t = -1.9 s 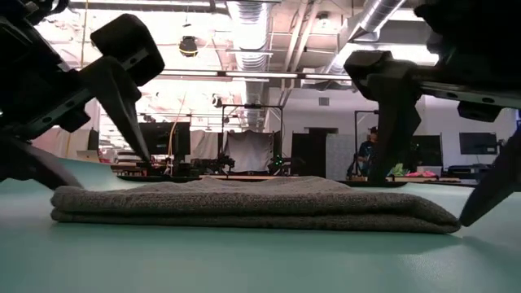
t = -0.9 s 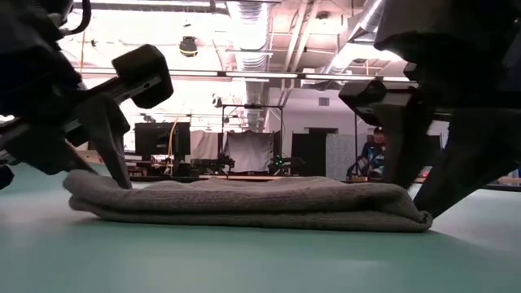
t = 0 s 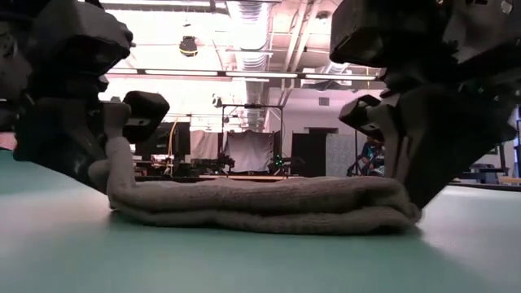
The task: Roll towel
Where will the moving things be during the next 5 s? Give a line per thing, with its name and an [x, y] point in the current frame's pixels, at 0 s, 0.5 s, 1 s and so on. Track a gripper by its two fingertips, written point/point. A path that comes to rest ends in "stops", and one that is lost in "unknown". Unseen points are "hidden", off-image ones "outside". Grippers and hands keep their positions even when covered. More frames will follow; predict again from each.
grey towel: [262, 203] [282, 187] [289, 163] [287, 161] [287, 165] [287, 171] [283, 181] [281, 186] stops
robot's left gripper: [124, 189]/[124, 189] [123, 184]/[123, 184] [110, 178]/[110, 178] [128, 155]/[128, 155] [148, 161]/[148, 161] [148, 182]/[148, 182] [146, 196]/[146, 196] [144, 200]/[144, 200] [147, 196]/[147, 196] stops
robot's right gripper: [398, 221]/[396, 221] [439, 204]/[437, 205] [439, 172]/[438, 174] [434, 152]/[434, 154] [426, 159]/[427, 160] [414, 162]/[415, 163] [415, 171]/[425, 176] [346, 2]/[352, 28] [383, 24]/[384, 81] [384, 143]/[392, 172] [382, 147]/[383, 163]

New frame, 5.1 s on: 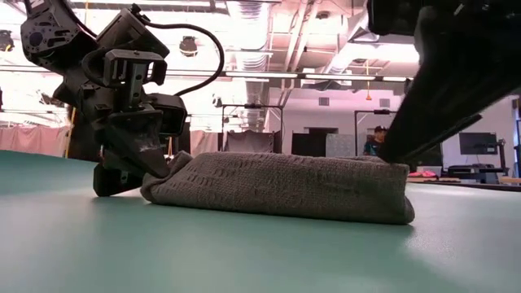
grey towel: [281, 186] [281, 186] [281, 186] [276, 177] [267, 182] [252, 186] [224, 182] [212, 177] stops
robot's left gripper: [147, 195]/[147, 195] [148, 196]/[148, 196] [150, 195]/[150, 195] [148, 179]/[148, 179] [148, 171]/[148, 171] [143, 175]/[143, 175] [111, 152]/[111, 152] [79, 172]/[77, 165] [72, 119]/[59, 97] [148, 44]/[148, 43] [178, 98]/[178, 98]
robot's right gripper: [379, 152]/[382, 166] [365, 152]/[368, 165] [365, 187]/[370, 190] [362, 152]/[363, 153] [360, 175]/[362, 175] [361, 191]/[363, 191] [351, 202]/[352, 203] [345, 202]/[347, 203] [340, 201]/[342, 202] [334, 200]/[336, 200] [332, 199]/[334, 200]

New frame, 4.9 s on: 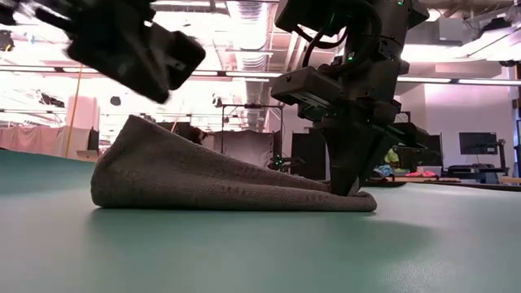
grey towel: [214, 177] [217, 181] [226, 192] [228, 189] [223, 189] [221, 189] stops
robot's left gripper: [164, 94]/[164, 94] [173, 138]/[173, 138] [136, 185]/[136, 185] [121, 202]/[121, 202] [105, 208]/[105, 208] [110, 208]/[110, 208] [105, 210]/[105, 210] [104, 211]/[104, 211] [101, 213]/[101, 213] stops
robot's right gripper: [332, 199]/[334, 200] [332, 199]/[334, 200] [332, 199]/[334, 200] [316, 163]/[324, 167] [299, 145]/[296, 143] [265, 152]/[265, 152] [275, 177]/[275, 177] [266, 157]/[266, 157] [273, 185]/[273, 185] [299, 198]/[299, 198] [301, 160]/[302, 160]

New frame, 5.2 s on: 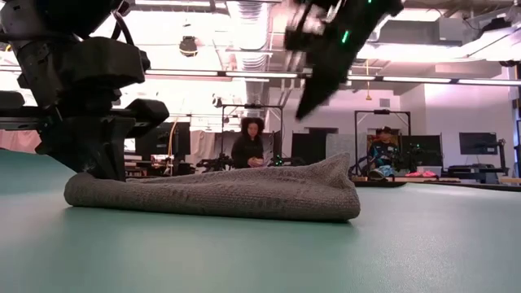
grey towel: [220, 193] [220, 193] [218, 193] [215, 194] [213, 195] [208, 193] [186, 187] [161, 180] [141, 179] [145, 179] [146, 180]
robot's left gripper: [99, 214]/[99, 214] [101, 213]/[101, 213] [101, 213]/[101, 213] [95, 222]/[95, 222] [93, 224]/[93, 224] [93, 224]/[93, 224] [59, 224]/[59, 224] outside outside [4, 215]/[4, 215] [127, 114]/[127, 114]
robot's right gripper: [294, 121]/[295, 121] [339, 5]/[306, 20] [315, 101]/[257, 86] [338, 225]/[295, 194] [344, 223]/[315, 197] [323, 210]/[320, 204] [322, 181]/[321, 181] [296, 157]/[297, 160] [265, 163]/[267, 166] [252, 164]/[255, 166] [252, 165]/[255, 167]

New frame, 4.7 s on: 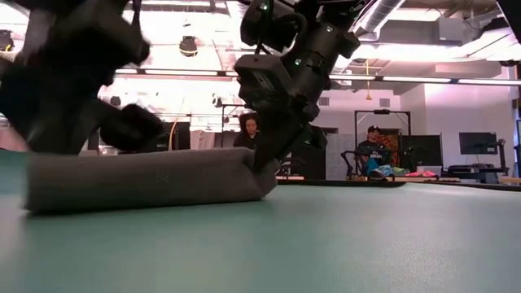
grey towel: [148, 179] [145, 180] [142, 181] [144, 179] [172, 174] [169, 170] [169, 170] [169, 172] [166, 180] [168, 185] [171, 186]
robot's left gripper: [51, 173]/[51, 173] [163, 140]/[163, 140] [186, 180]/[186, 180] [204, 199]/[204, 199] [203, 200]/[203, 200] [210, 175]/[210, 175] [189, 38]/[189, 38] [187, 90]/[187, 90] [150, 153]/[150, 153] [134, 176]/[134, 176] [97, 224]/[97, 224]
robot's right gripper: [253, 165]/[255, 167] [251, 165]/[254, 167] [251, 163]/[253, 165] [258, 164]/[260, 166] [271, 173]/[273, 175] [281, 200]/[283, 201] [278, 201]/[281, 202] [274, 200]/[277, 201] [272, 199]/[275, 200] [273, 200]/[275, 201] [272, 182]/[278, 185]

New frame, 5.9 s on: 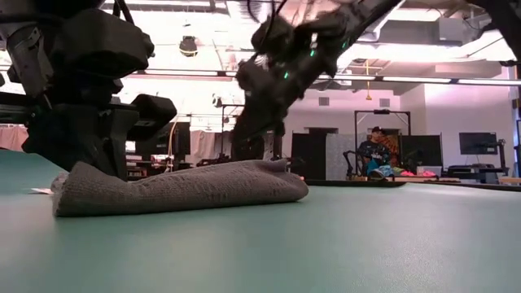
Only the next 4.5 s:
grey towel: [177, 188] [179, 188] [180, 187] [181, 187] [181, 187] [181, 187] [204, 186] [227, 186] [233, 186] [234, 186]
robot's left gripper: [86, 229]/[86, 229] [83, 230]/[83, 230] [83, 229]/[83, 229] [94, 225]/[94, 225] [97, 223]/[97, 223] [101, 222]/[101, 222] [109, 219]/[109, 219] [150, 202]/[150, 202] [162, 195]/[162, 195] [165, 195]/[165, 195]
robot's right gripper: [227, 132]/[229, 135] [209, 142]/[209, 142] [208, 170]/[208, 171] [252, 196]/[252, 196] [213, 154]/[213, 154] [191, 168]/[191, 168] [233, 195]/[233, 195] [276, 195]/[276, 195] [312, 195]/[312, 194] [282, 121]/[284, 122]

